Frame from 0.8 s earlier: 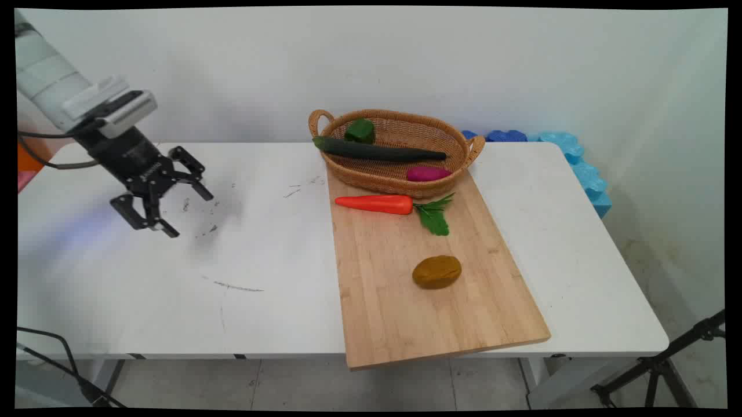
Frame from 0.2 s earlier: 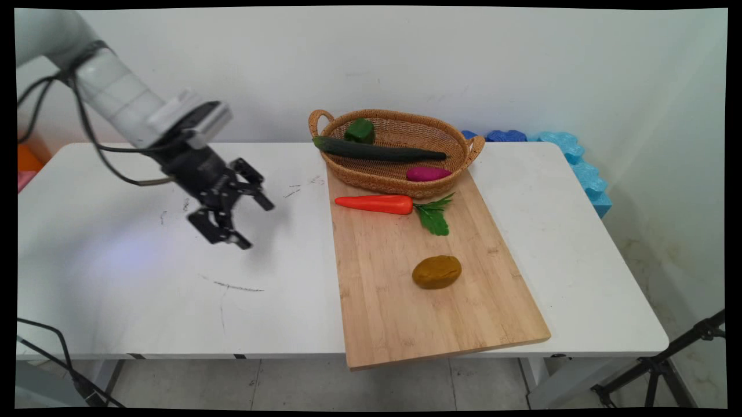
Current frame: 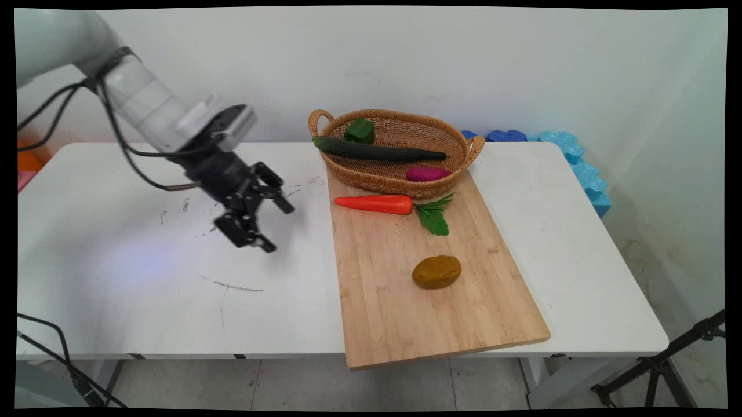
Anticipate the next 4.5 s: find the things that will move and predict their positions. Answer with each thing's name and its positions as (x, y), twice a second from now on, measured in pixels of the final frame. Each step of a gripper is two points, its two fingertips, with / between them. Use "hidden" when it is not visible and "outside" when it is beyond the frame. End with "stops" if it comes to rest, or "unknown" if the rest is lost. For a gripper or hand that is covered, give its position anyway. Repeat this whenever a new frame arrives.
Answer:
brown potato: (437, 272) (437, 272) (437, 272) (437, 272) (437, 272) (438, 266) (439, 252) (440, 232) (433, 184) (419, 156)
black robot gripper: (291, 211)/(272, 250) (341, 216)/(335, 255) (381, 223)/(384, 261) (412, 233)/(418, 270) (425, 241)/(432, 278) (432, 240)/(437, 275) (435, 233)/(439, 260) (438, 218)/(440, 238) (430, 170)/(433, 190) (416, 142)/(420, 161)

